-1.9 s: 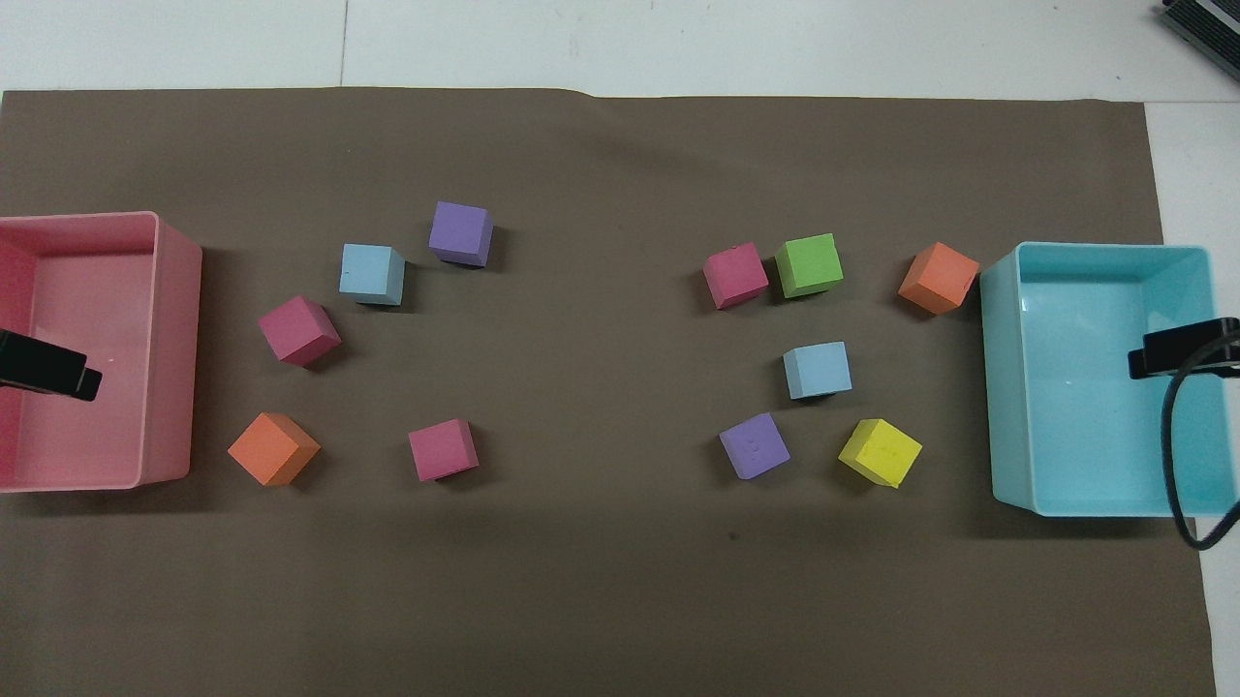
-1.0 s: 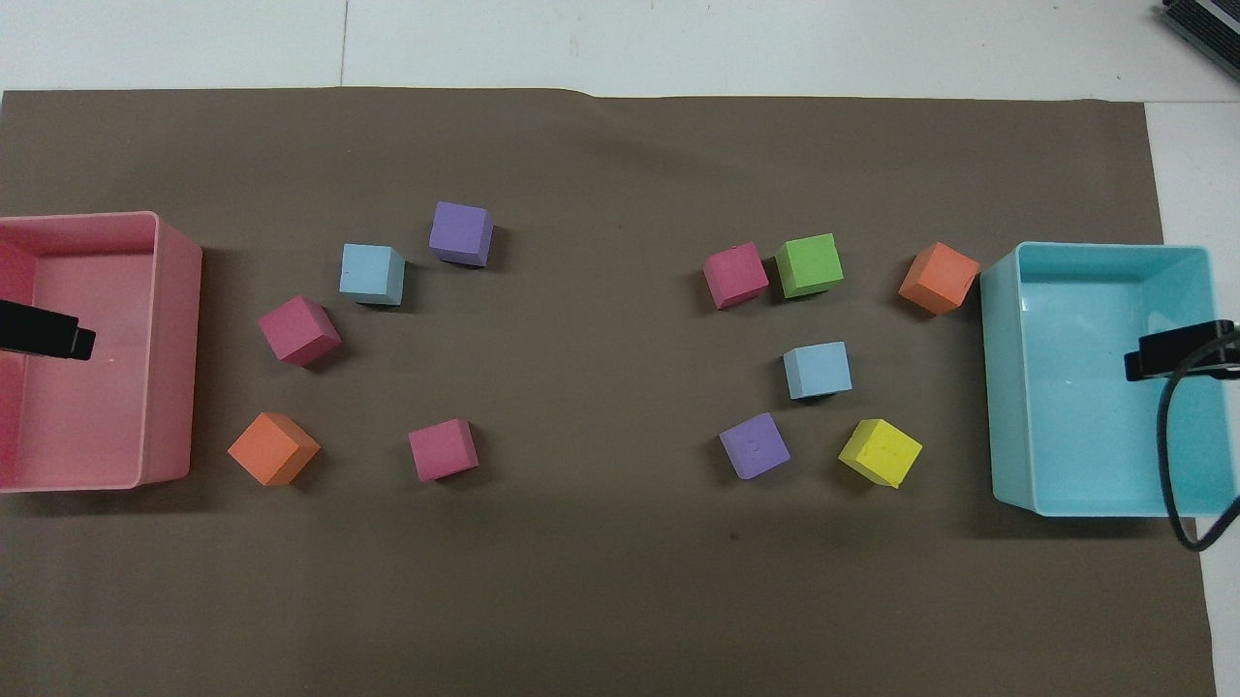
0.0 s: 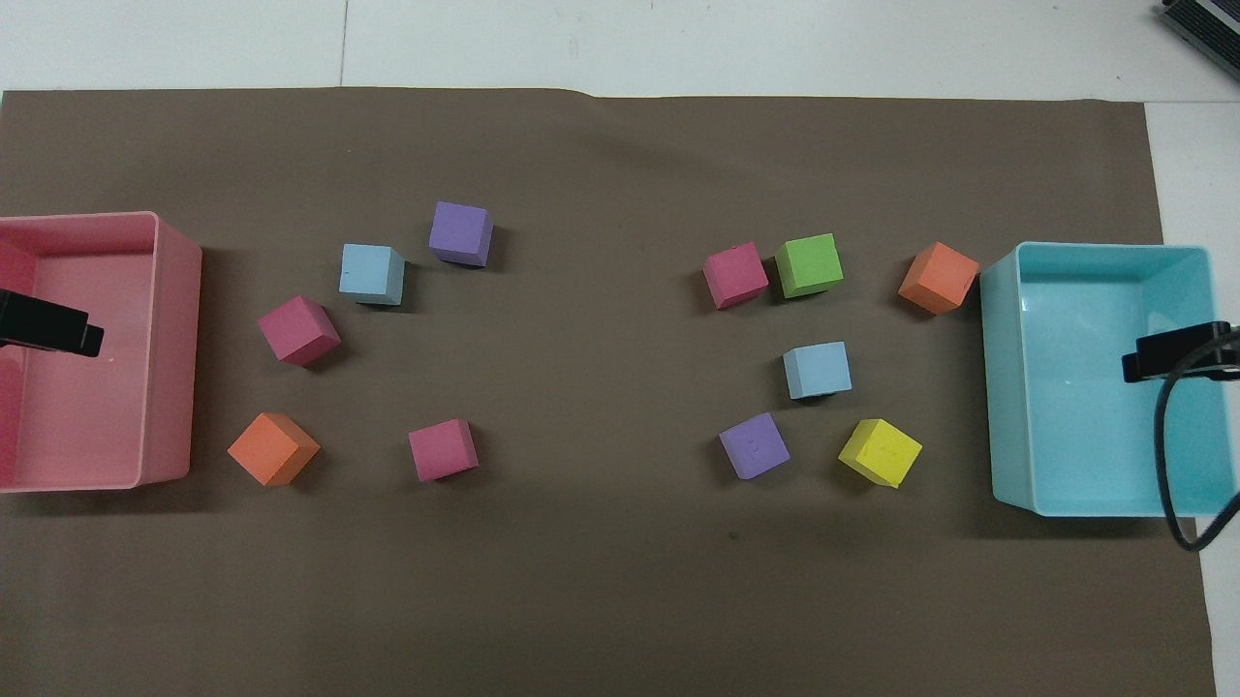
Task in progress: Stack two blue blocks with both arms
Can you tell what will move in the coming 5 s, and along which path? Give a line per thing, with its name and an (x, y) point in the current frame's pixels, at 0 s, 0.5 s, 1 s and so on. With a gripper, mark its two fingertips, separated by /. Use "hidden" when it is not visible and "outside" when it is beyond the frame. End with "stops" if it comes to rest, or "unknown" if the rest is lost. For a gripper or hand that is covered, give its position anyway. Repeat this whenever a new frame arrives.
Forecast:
robot's right gripper: outside/(1135, 367) outside/(1132, 369) outside/(1130, 370) (1238, 379)/(1127, 377) (1221, 381)/(1110, 382) (1211, 380)/(1101, 383) (1209, 380)/(1099, 383) (1138, 353)/(1034, 356) (1023, 332)/(932, 337) (939, 337)/(859, 341) (876, 343)/(805, 349)

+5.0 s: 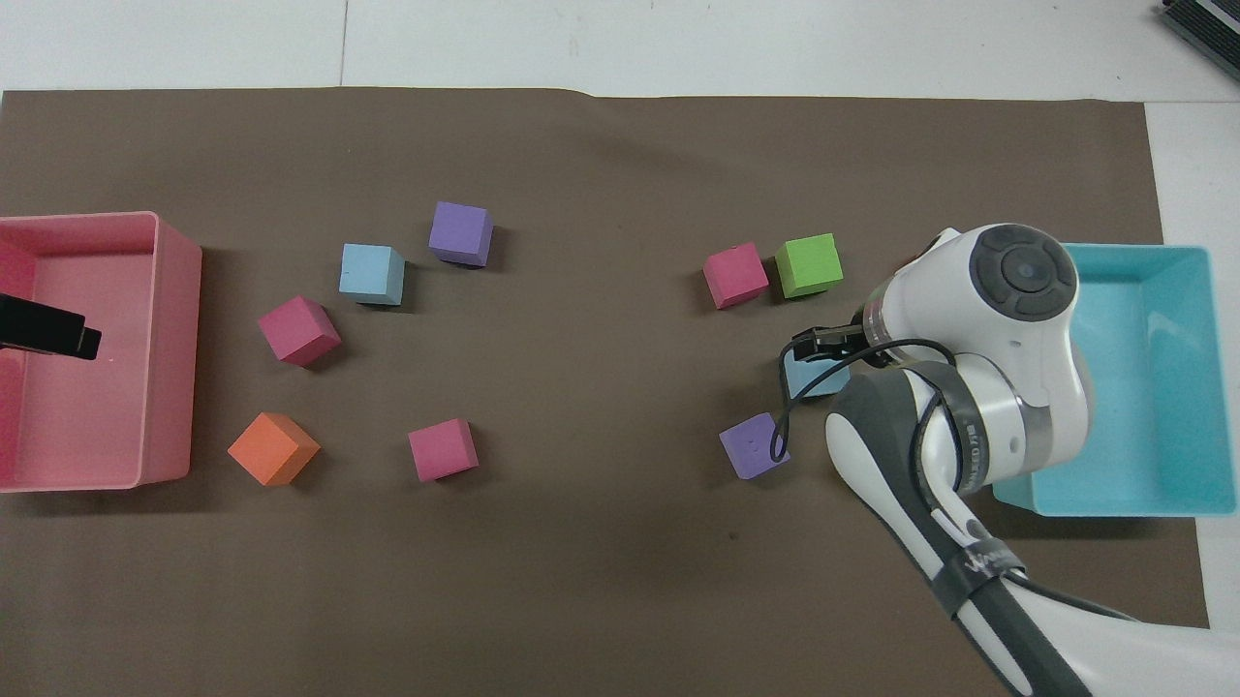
light blue block: (818, 370) (818, 370) (818, 370) (818, 370) (819, 368) (835, 343) (774, 341) (686, 341) hidden hidden hidden
robot's left gripper: (79, 339)/outside (81, 328)/outside (88, 329)/outside (137, 292)/(27, 278) (263, 252)/(171, 240) (375, 269)/(299, 263) (397, 271)/(327, 265) (401, 270)/(333, 265) stops
robot's right gripper: (875, 343)/(804, 349) (861, 362)/(794, 371) (851, 368)/(786, 379) (850, 368)/(789, 379) (837, 368)/(795, 375) (867, 347)/(817, 354) (795, 344)/(742, 348) (673, 344)/(625, 343) (618, 346)/(573, 344) (625, 361)/(581, 360) (624, 364)/(580, 367)

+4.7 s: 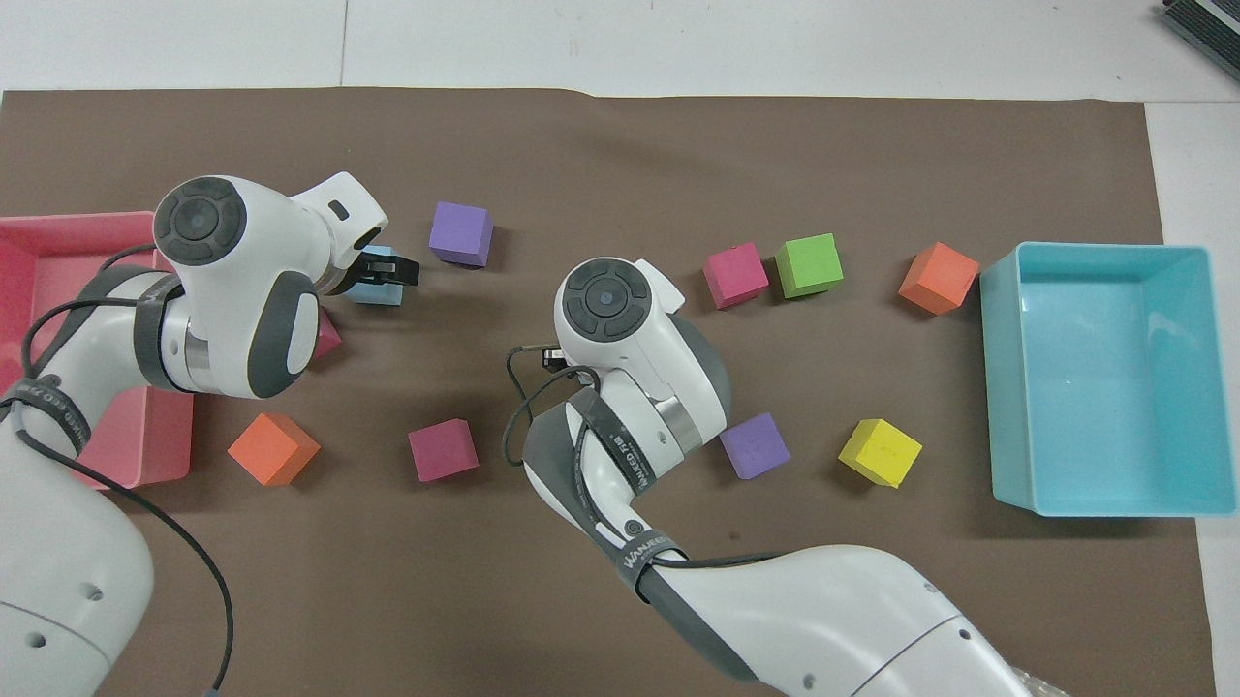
robot's left gripper: (400, 270)/(332, 265) (404, 271)/(338, 266) (403, 270)/(336, 266) (403, 272)/(336, 267) (402, 272)/(337, 268) (395, 273)/(347, 270) (392, 272)/(351, 270) (391, 272)/(351, 270) (389, 271)/(349, 269) (371, 258)/(329, 256) (351, 256)/(307, 255)
robot's right gripper: (626, 363)/(582, 364) (623, 365)/(579, 368) (634, 357)/(566, 357) (691, 319)/(614, 311) (717, 305)/(646, 294) (696, 317)/(640, 310) (664, 329)/(654, 328) (668, 339)/(667, 339) (658, 342)/(658, 342) stops

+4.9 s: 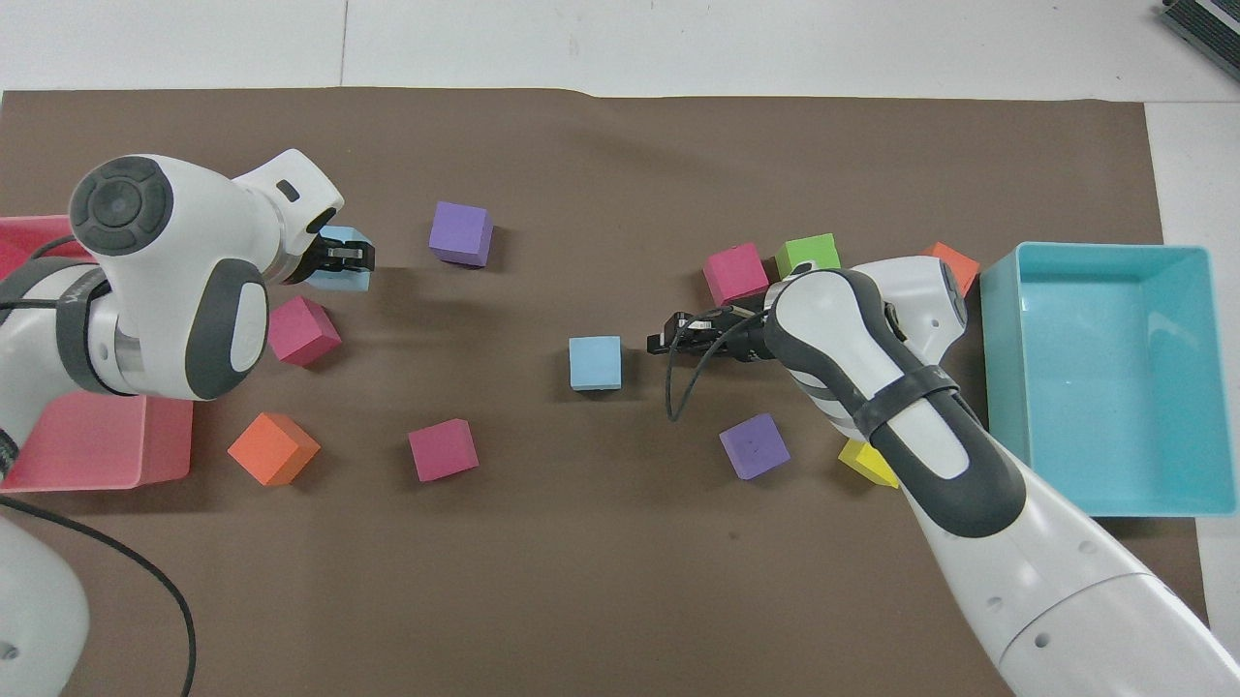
light blue block: (339, 257) (390, 274) (446, 293) (518, 319) (577, 339) hidden hidden hidden hidden hidden hidden
robot's left gripper: (355, 256)/(312, 255) (374, 264)/(328, 263) (473, 290)/(427, 290) (558, 315)/(512, 319) (598, 329)/(554, 333) (610, 340)/(566, 344) (612, 347)/(568, 351) (612, 348)/(569, 352) (612, 348)/(569, 352) (624, 346)/(555, 352) (627, 339)/(554, 346)

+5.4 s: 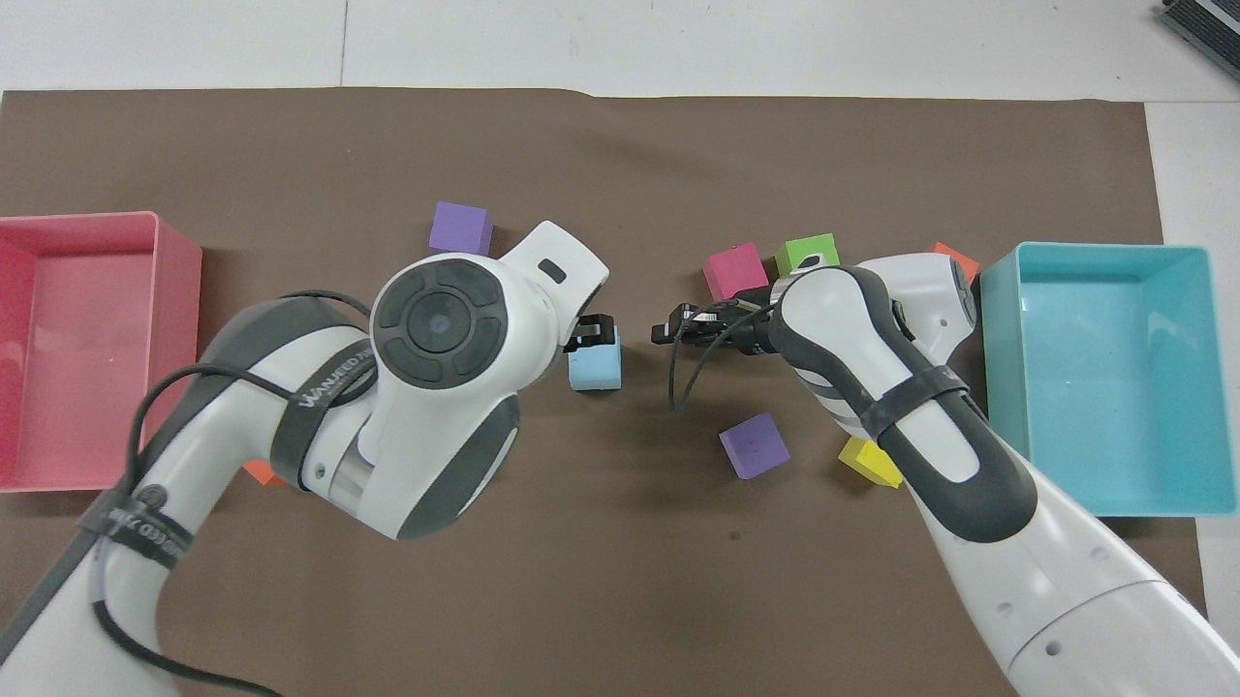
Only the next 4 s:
robot's left gripper: (581, 327)/(499, 336) (441, 313)/(353, 314) (258, 320)/(158, 309) (140, 313)/(24, 298) (132, 280)/(17, 268) (131, 320)/(18, 302) (132, 337)/(21, 319) stops
robot's right gripper: (655, 334)/(655, 334) (703, 320)/(697, 319) (839, 306)/(786, 300) (980, 290)/(898, 293) (1131, 303)/(1033, 299) (1221, 328)/(1114, 319) (1234, 341)/(1125, 333) outside/(1157, 342) outside/(1158, 342)

